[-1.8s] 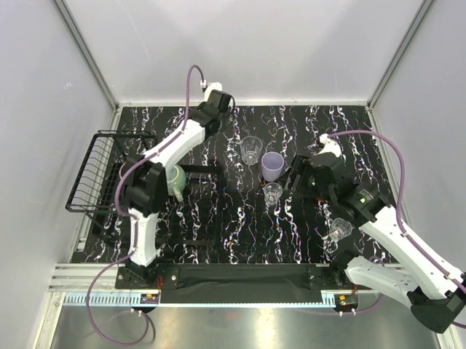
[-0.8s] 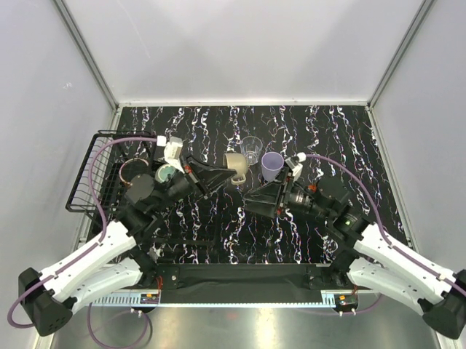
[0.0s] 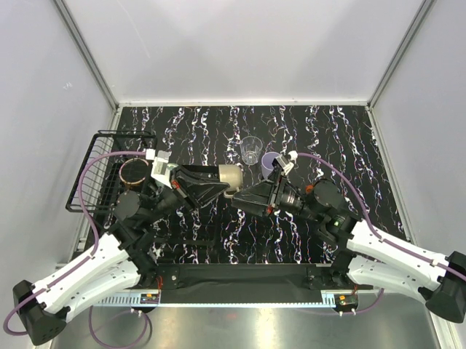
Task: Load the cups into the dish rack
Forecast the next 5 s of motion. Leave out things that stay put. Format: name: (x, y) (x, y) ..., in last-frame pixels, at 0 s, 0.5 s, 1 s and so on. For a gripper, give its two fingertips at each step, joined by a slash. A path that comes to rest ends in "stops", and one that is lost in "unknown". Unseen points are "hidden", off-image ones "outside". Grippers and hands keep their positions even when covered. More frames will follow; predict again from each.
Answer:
beige mug: (231, 178) (232, 181) (231, 179) (220, 167) (207, 159) hidden hidden hidden hidden (207, 179) (207, 179)
robot's left gripper: (228, 183)/(228, 183) (229, 187)/(229, 187) (229, 185)/(229, 185) (199, 177)/(209, 192) (179, 169)/(200, 171) (157, 169)/(181, 166) (147, 171)/(170, 167) (145, 172)/(169, 167) (144, 172)/(168, 168) (159, 168)/(185, 165) (188, 181)/(213, 180)
robot's right gripper: (234, 194)/(232, 201) (231, 192)/(230, 197) (228, 193)/(228, 194) (225, 192)/(226, 193) (208, 172)/(210, 172) (210, 186)/(212, 186) (208, 186)/(210, 186) (207, 187)/(212, 187) (203, 189)/(217, 189) (219, 180)/(239, 180) (255, 199)/(274, 198)

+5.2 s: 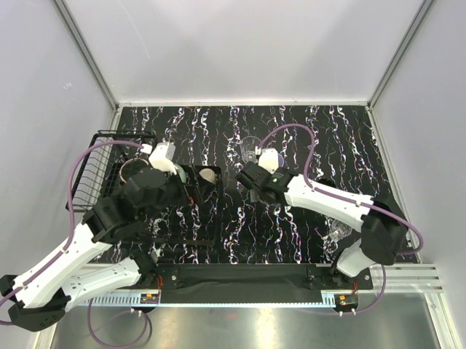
small clear glass: hidden (272, 193) (272, 191) (265, 173) (249, 172) (244, 166) (243, 164) (223, 146) hidden hidden hidden
robot's left gripper: (190, 186)/(214, 185) (193, 193)/(216, 192) (196, 192)/(217, 191) (194, 175)/(209, 174) (222, 163)/(228, 155) (233, 161)/(233, 156) (238, 162)/(238, 159) (220, 147)/(227, 146) (149, 137)/(167, 135) (104, 151)/(120, 145) (115, 158)/(129, 152)
robot's right gripper: (260, 194)/(277, 193) (262, 191)/(273, 190) (265, 191)/(265, 191) (272, 165)/(272, 165) (255, 169)/(255, 169) (253, 163)/(253, 163) (251, 161)/(251, 161) (250, 161)/(258, 164) (274, 172)/(292, 178) stops

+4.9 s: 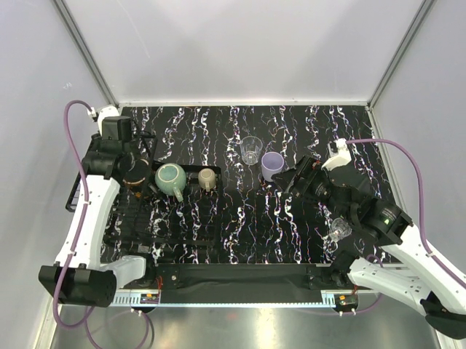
small clear glass: (339, 229) (339, 229) (339, 229) (339, 229) (339, 229) (339, 229) (339, 229) (339, 229) (341, 230) (343, 224) (317, 183)
robot's left gripper: (113, 157)/(128, 152) (112, 158)/(134, 148) (110, 159)/(136, 146) (164, 140)/(193, 139) (191, 153)/(217, 160) (196, 153)/(221, 160) (199, 154)/(223, 162) (202, 157)/(226, 165) (202, 157)/(226, 165) (207, 160)/(230, 168) (227, 169)/(245, 172)
robot's right gripper: (274, 175)/(293, 181) (270, 176)/(289, 182) (265, 178)/(286, 184) (264, 174)/(288, 180) (309, 180)/(330, 189) (326, 183)/(343, 193) (338, 198)/(351, 213) (334, 217)/(342, 229) (337, 221)/(340, 224) (342, 217)/(342, 217) (326, 170)/(326, 170)

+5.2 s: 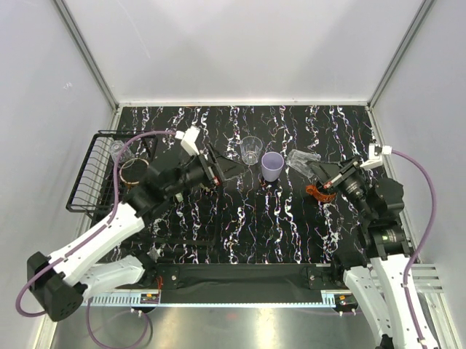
small clear glass: (303, 162) (299, 154) (298, 155) (297, 158) (278, 156) (194, 137) hidden hidden hidden hidden hidden
robot's left gripper: (236, 173)/(248, 167) (255, 166)/(261, 164) (277, 156)/(286, 164) (290, 145)/(295, 152) (278, 147)/(286, 153) (159, 132)/(176, 133) (99, 170)/(115, 163) (100, 177)/(115, 170) (104, 170)/(118, 163) (99, 174)/(125, 159) (108, 165)/(134, 150)
robot's right gripper: (309, 161)/(309, 161) (311, 154)/(311, 154) (310, 156)/(310, 156) (311, 157)/(311, 157) (312, 157)/(305, 161) (309, 168)/(317, 176) (306, 170)/(317, 178) (306, 172)/(317, 181) (304, 173)/(316, 183) (304, 172)/(319, 187) (319, 174)/(340, 190)

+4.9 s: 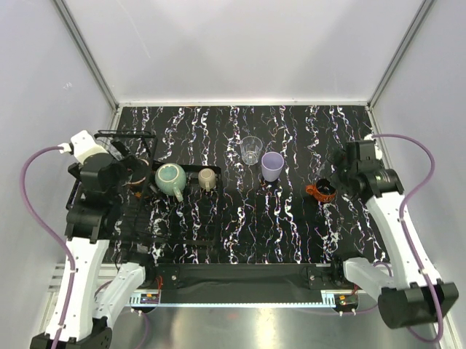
orange mug: (323, 190) (323, 190) (323, 190) (325, 188) (315, 174) (279, 159) (253, 165) (239, 171) (221, 179) (202, 187) hidden
robot's left gripper: (103, 168)/(129, 152) (176, 160)/(200, 158) (195, 166)/(218, 169) (196, 165)/(218, 168) (219, 171)/(233, 170) (248, 181)/(254, 176) (246, 188)/(250, 181) (249, 182)/(250, 180) (237, 185)/(238, 185) (198, 200)/(200, 199) (196, 213)/(198, 213)
robot's right gripper: (318, 174)/(340, 190) (318, 177)/(328, 185) (317, 176)/(328, 185) (320, 185)/(320, 185) (313, 160)/(313, 160) (265, 161)/(265, 161) (250, 162)/(250, 162) (244, 163)/(244, 163) (243, 173)/(244, 170) (265, 177)/(285, 181) (275, 183)/(298, 188)

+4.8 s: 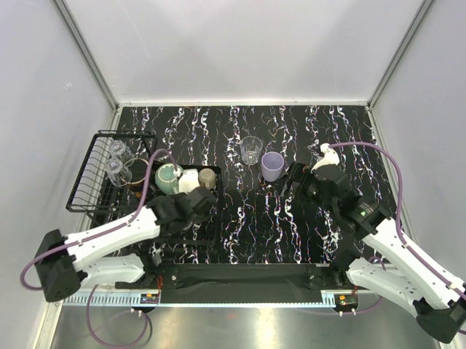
lavender cup: (272, 166) (272, 166) (272, 166) (272, 166) (272, 166) (272, 167) (270, 169) (269, 172) (270, 181) stops
robot's left gripper: (196, 211)/(198, 211) (200, 214)/(202, 214) (204, 215)/(206, 215) (198, 217)/(211, 215) (197, 210)/(215, 207) (197, 203)/(216, 202) (201, 205)/(221, 206) (208, 212)/(227, 211) (235, 218)/(246, 212) (249, 195)/(248, 185) (263, 188)/(263, 177)
robot's right gripper: (274, 183)/(296, 187) (275, 183)/(297, 188) (270, 184)/(292, 188) (265, 177)/(288, 182) (277, 168)/(298, 174) (278, 161)/(293, 165) (272, 165)/(284, 168) (279, 177)/(279, 177) (286, 187)/(287, 187) (277, 179)/(277, 179) (277, 179)/(277, 179)

